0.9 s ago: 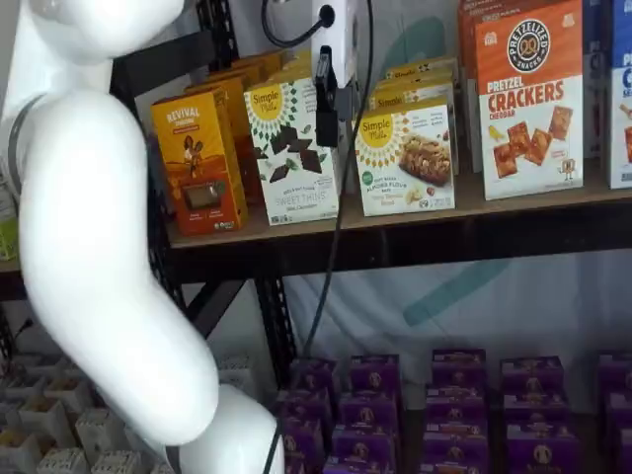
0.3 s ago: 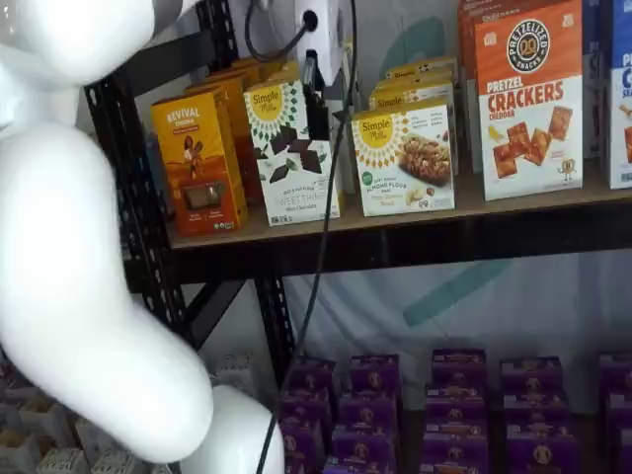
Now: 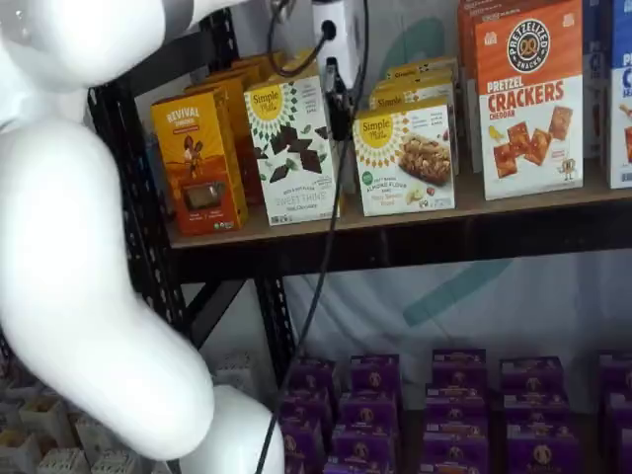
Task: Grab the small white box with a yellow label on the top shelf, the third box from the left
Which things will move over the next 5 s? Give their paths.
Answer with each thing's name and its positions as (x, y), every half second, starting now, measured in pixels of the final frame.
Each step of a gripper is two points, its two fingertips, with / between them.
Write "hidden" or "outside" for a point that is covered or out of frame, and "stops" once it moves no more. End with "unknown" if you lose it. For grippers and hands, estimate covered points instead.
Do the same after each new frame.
white and yellow almond flour bars box: (404, 158) (404, 158) (404, 158) (404, 158) (404, 158) (403, 158) (403, 158) (398, 158) (394, 157) (380, 167) (359, 185)
gripper: (344, 138)/(354, 97) (374, 140)/(381, 103) (383, 146)/(389, 113) (385, 150)/(393, 127) (386, 150)/(393, 130) (388, 149)/(392, 132) (389, 148)/(392, 136) (389, 150)/(392, 137) (384, 148)/(387, 139) (365, 152)/(369, 141) (341, 173)/(346, 163)

